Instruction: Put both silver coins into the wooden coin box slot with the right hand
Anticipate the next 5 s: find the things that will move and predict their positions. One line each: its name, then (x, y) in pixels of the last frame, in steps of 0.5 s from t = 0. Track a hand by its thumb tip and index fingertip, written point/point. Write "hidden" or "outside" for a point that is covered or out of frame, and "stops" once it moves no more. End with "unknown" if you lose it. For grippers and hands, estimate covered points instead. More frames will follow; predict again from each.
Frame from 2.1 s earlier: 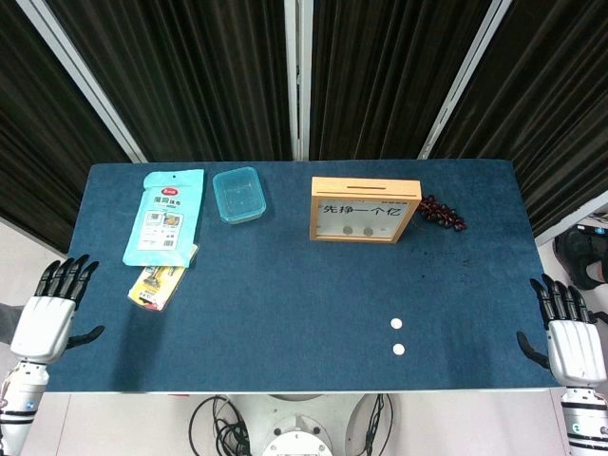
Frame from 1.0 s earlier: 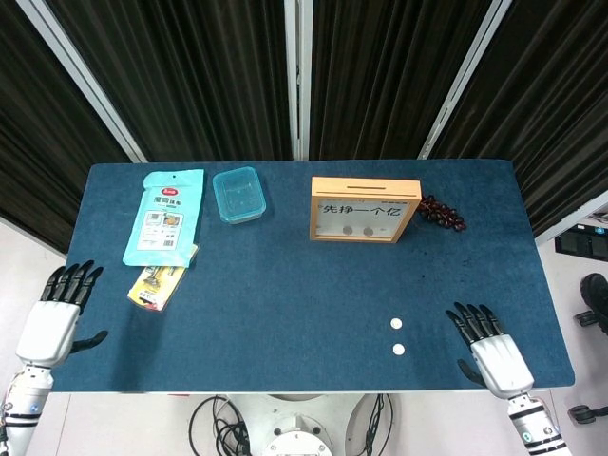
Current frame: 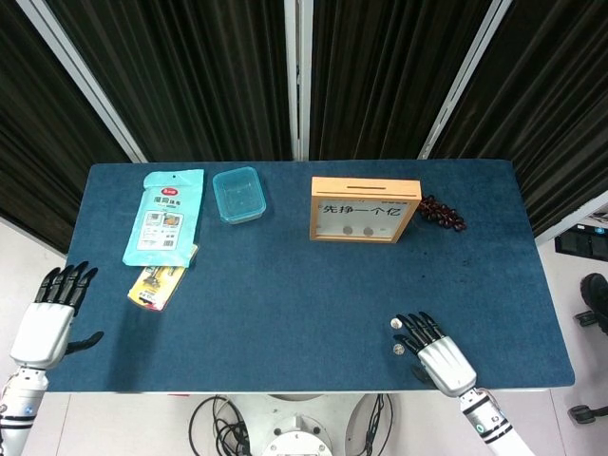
right robot hand: (413, 367)/(394, 336) (407, 362)/(393, 343) (409, 360)/(395, 344) (408, 358)/(395, 344) (407, 356)/(395, 343) (404, 353)/(395, 343) (400, 350)/(395, 345) stops

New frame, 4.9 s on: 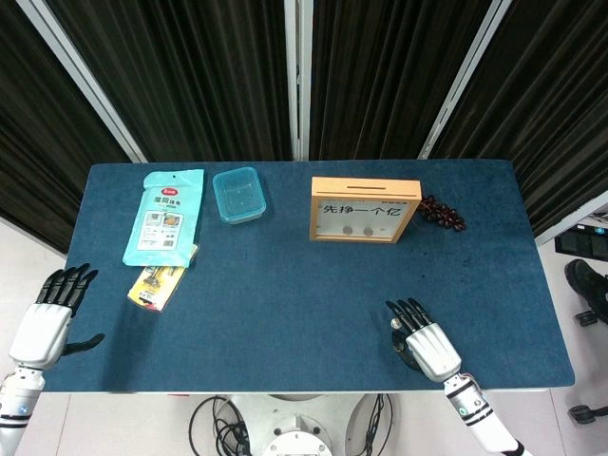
silver coin: (399, 347) (401, 344) (421, 294) (404, 225) (376, 192) (368, 184) (371, 187) (360, 203) (334, 225) (322, 225) (322, 225)
right robot hand: (399, 350)/(396, 344) (402, 346)/(400, 341) (423, 297)/(421, 292) (406, 227)/(404, 222) (377, 194)/(375, 189) (368, 186)/(368, 182) (371, 189)/(370, 184) (371, 188)/(369, 169) (374, 193)/(365, 148) (391, 238)/(374, 191) (417, 326)/(394, 286)

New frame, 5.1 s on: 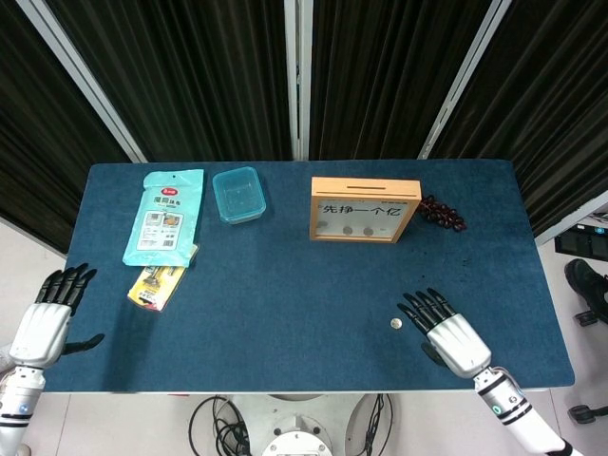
right robot hand: (423, 344)/(398, 305) (413, 348)/(395, 316) (408, 340)/(393, 317) (405, 336)/(392, 316) (405, 334)/(393, 317) (404, 332)/(394, 318) (404, 331)/(394, 319) (403, 330)/(397, 323) (403, 332)/(398, 324) (405, 334)/(394, 316) (404, 334)/(395, 318)

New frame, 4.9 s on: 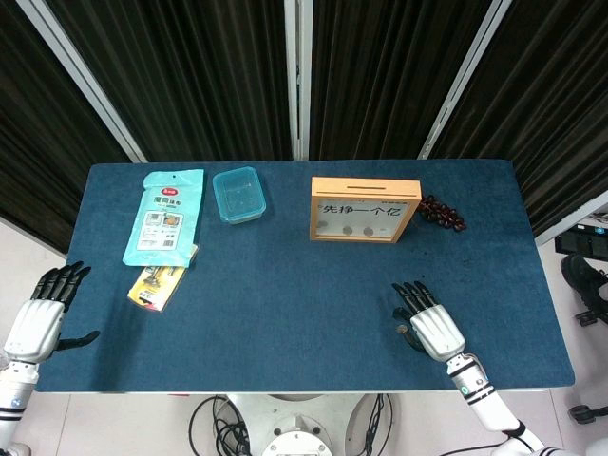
silver coin: (402, 329) (400, 329) (403, 318) (416, 252) (396, 200) (385, 182) (379, 186) (376, 184) stops
right robot hand: (405, 334)/(394, 316) (402, 331)/(398, 326) (405, 320)/(401, 315) (420, 254)/(416, 249) (399, 202)/(395, 198) (388, 183)/(384, 179) (382, 187)/(379, 182) (379, 186)/(376, 180) stops

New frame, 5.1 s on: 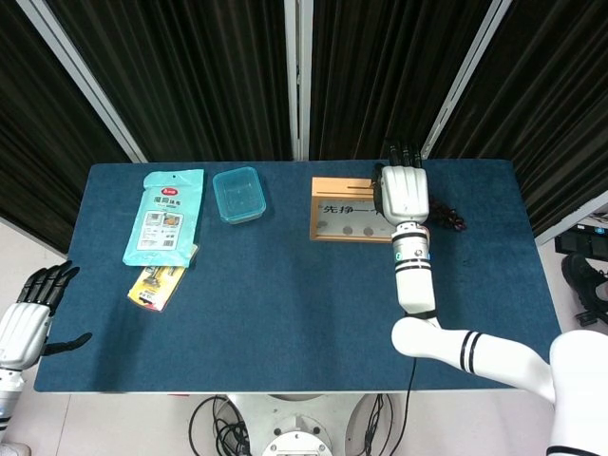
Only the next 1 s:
silver coin: (373, 185) (361, 222) (360, 231)
right robot hand: (375, 186)/(373, 180) (377, 189)/(373, 178) (392, 185)/(389, 162)

